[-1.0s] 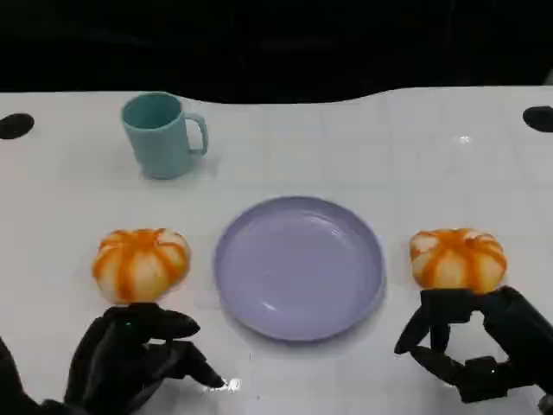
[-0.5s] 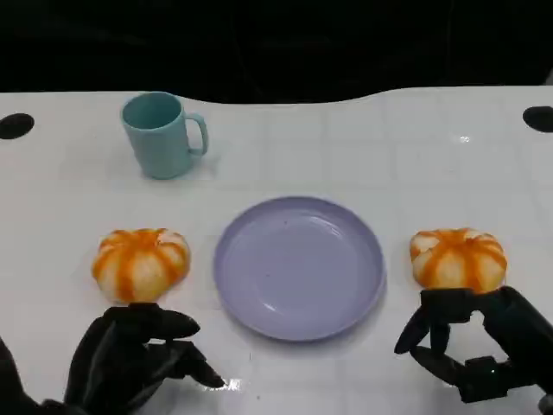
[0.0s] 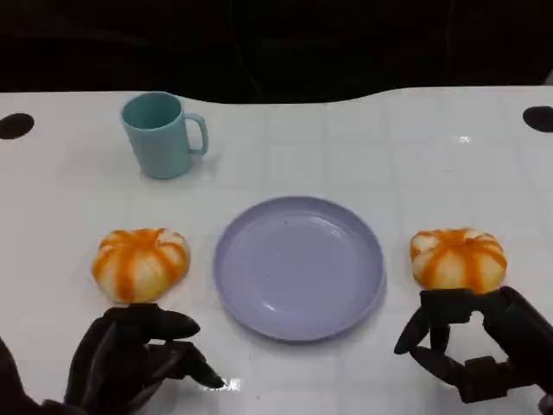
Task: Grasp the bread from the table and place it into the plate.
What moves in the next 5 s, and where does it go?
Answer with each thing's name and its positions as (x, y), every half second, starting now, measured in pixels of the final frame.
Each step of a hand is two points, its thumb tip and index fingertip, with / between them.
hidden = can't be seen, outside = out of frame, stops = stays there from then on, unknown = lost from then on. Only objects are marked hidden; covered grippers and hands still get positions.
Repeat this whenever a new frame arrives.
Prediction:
orange striped bread: (458, 265) (458, 265) (458, 265) (458, 265) (458, 265) (458, 265) (458, 265) (446, 250) (432, 234) (418, 218) (395, 207)
right robot hand: (411, 349)/(397, 351) (412, 329)/(388, 314) (430, 325)/(396, 278) (452, 324)/(407, 244) (470, 324)/(413, 218) (472, 313)/(410, 220) (466, 310)/(408, 232) (448, 291)/(401, 226) (432, 276)/(392, 220) (416, 261)/(382, 213) (392, 252)/(363, 212)

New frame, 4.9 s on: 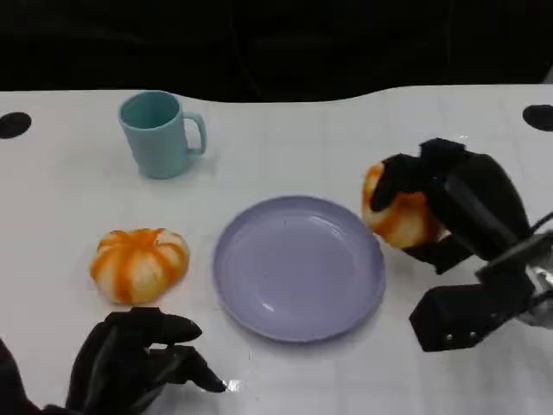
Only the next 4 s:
orange striped bread: (407, 205) (346, 217) (328, 237) (310, 257) (303, 282) (304, 289) stops
right robot hand: (403, 249)/(374, 208) (351, 263)/(317, 226) (338, 271)/(299, 222) (324, 279)/(282, 218) (319, 286)/(274, 212) (346, 298)/(302, 212) (391, 324)/(348, 262) (425, 357)/(396, 345) (427, 374)/(410, 377)

